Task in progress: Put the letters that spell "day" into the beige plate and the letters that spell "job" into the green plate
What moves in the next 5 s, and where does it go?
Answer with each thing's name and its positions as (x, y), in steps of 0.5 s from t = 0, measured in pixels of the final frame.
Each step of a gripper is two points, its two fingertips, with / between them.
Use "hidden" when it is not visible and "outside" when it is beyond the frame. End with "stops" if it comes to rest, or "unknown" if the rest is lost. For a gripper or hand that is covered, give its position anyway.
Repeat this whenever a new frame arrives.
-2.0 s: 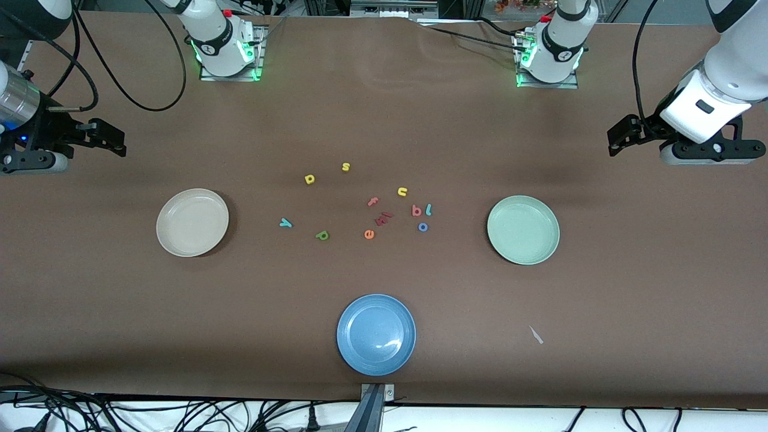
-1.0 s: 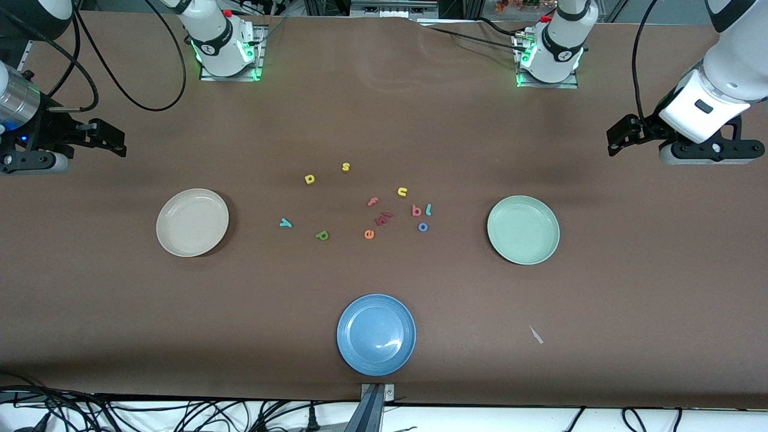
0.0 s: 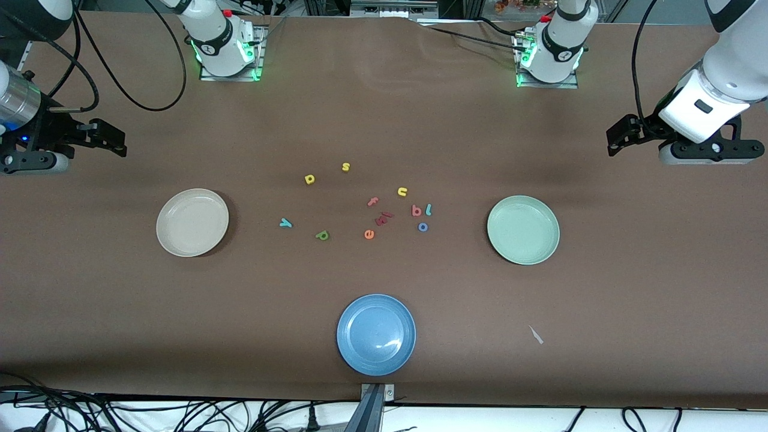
robot's left gripper: (610, 149)/(656, 148) (608, 149)/(655, 148) (608, 149)/(654, 147) (602, 148)/(649, 147) (602, 148)/(649, 147) (603, 148)/(649, 147) (603, 148)/(650, 147) (603, 148)/(650, 147) (603, 148)/(650, 147) (583, 150)/(629, 151) (551, 174)/(596, 178)
robot's right gripper: (76, 155)/(123, 153) (76, 155)/(124, 153) (77, 155)/(124, 153) (77, 155)/(124, 153) (77, 155)/(124, 153) (77, 155)/(124, 153) (77, 155)/(124, 153) (77, 155)/(124, 153) (77, 155)/(125, 153) (96, 158)/(143, 154) (153, 154)/(196, 147)

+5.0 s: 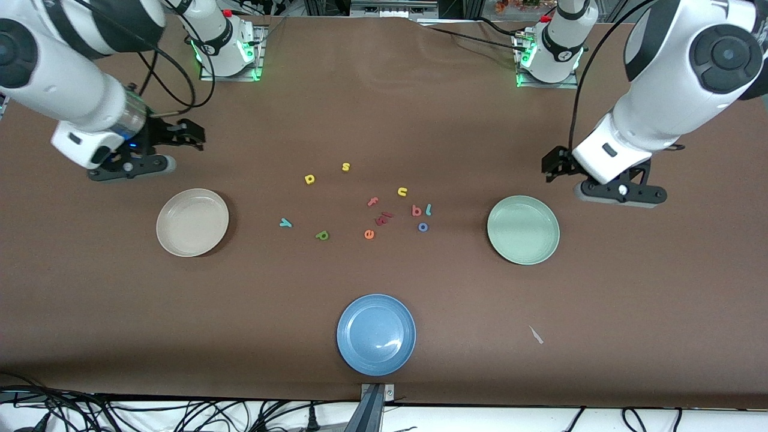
yellow letter d: (310, 179) (310, 179) (310, 179) hidden (310, 179) (310, 179) (310, 179) (310, 179) hidden hidden (211, 228)
robot's left gripper: (551, 175)/(595, 179) (490, 208)/(530, 200) (430, 232)/(465, 220) (411, 230)/(443, 221) (411, 231)/(435, 225) (411, 224)/(431, 219) (417, 224)/(425, 222) (462, 220)/(471, 218) (506, 211)/(514, 212) (495, 210)/(505, 212) (485, 210)/(515, 214)
robot's right gripper: (154, 154)/(197, 147) (229, 160)/(268, 156) (281, 173)/(314, 168) (288, 179)/(319, 172) (294, 184)/(322, 176) (298, 182)/(319, 176) (302, 182)/(315, 178) (303, 184)/(311, 181) (245, 203)/(255, 202) (202, 217)/(211, 216) (197, 229)/(227, 221)

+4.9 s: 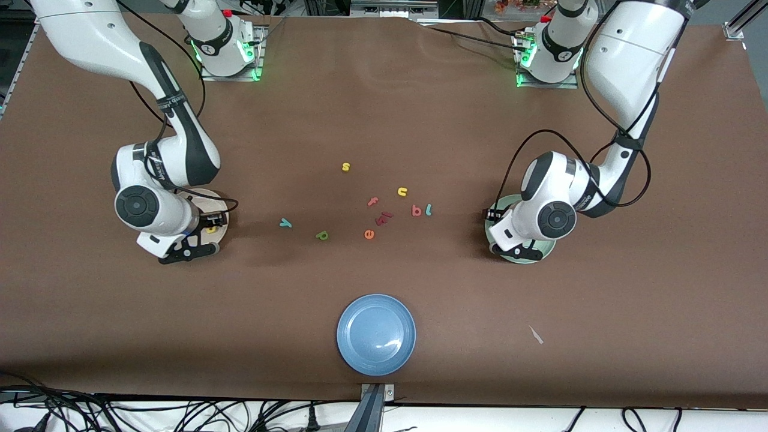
teal letter y: (286, 223) (286, 223) hidden hidden hidden hidden hidden hidden hidden hidden (198, 246)
teal letter j: (428, 210) (428, 210) hidden hidden hidden hidden hidden hidden hidden hidden (510, 216)
robot's left gripper: (489, 210)/(513, 213) (460, 205)/(493, 207) (418, 190)/(446, 194) (422, 200)/(439, 203) (423, 201)/(436, 203) (430, 202)/(432, 203) (469, 196)/(472, 197) (529, 205)/(532, 206) (509, 206)/(519, 210) (493, 196)/(524, 204) (430, 195)/(463, 193)
robot's right gripper: (194, 229)/(218, 224) (218, 233)/(246, 214) (260, 236)/(281, 212) (267, 236)/(284, 210) (277, 237)/(291, 212) (282, 231)/(286, 224) (276, 230)/(280, 223) (231, 231)/(239, 227) (196, 233)/(211, 228) (220, 233)/(251, 223) (269, 227)/(301, 221)

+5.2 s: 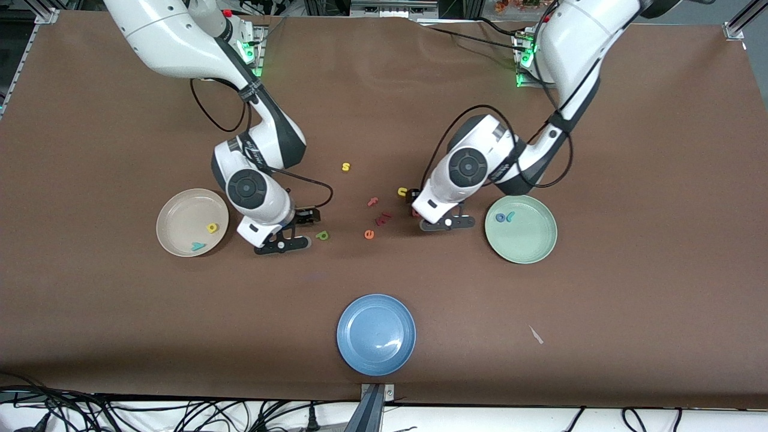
green letter a: (322, 235) (322, 235) hidden hidden hidden hidden hidden hidden hidden (200, 232) (200, 232)
red letter b: (416, 211) hidden hidden hidden hidden hidden hidden hidden (512, 235) stops
robot's left gripper: (414, 199)/(445, 195) (406, 203)/(431, 202) (413, 206)/(424, 205) (416, 208)/(424, 208) (450, 209)/(459, 208) (510, 213)/(520, 214) (514, 223)/(523, 224) (509, 228)/(534, 231) (533, 209)/(575, 211) (597, 192)/(643, 186) (611, 155)/(658, 156)
robot's right gripper: (280, 227)/(312, 222) (304, 232)/(335, 234) (311, 234)/(340, 238) (310, 237)/(335, 240) (311, 235)/(330, 236) (311, 235)/(325, 236) (308, 235)/(320, 236) (260, 234)/(273, 233) (207, 221)/(221, 220) (184, 225)/(210, 223) (195, 206)/(232, 203)

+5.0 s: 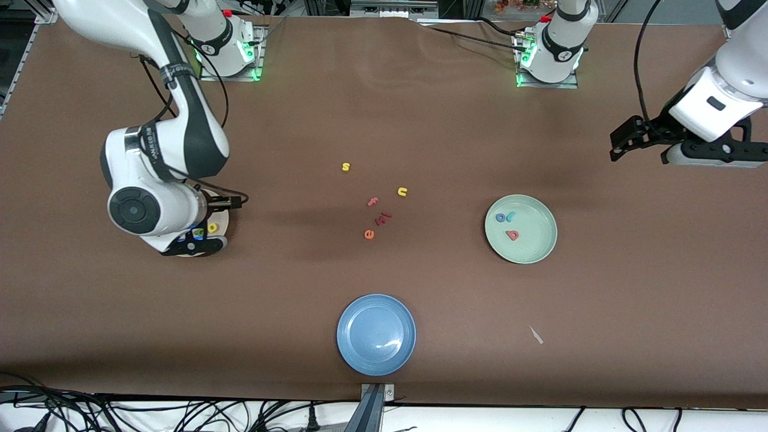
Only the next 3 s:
robot's left gripper: (612, 155)/(658, 156) (636, 145)/(682, 145) (636, 145)/(682, 144) (637, 145)/(683, 144) stops
robot's right gripper: (195, 206)/(232, 202) (186, 178)/(229, 174) (119, 135)/(167, 134) (84, 130)/(132, 133) (78, 133)/(127, 136) (66, 142)/(115, 142) (68, 147)/(117, 146)

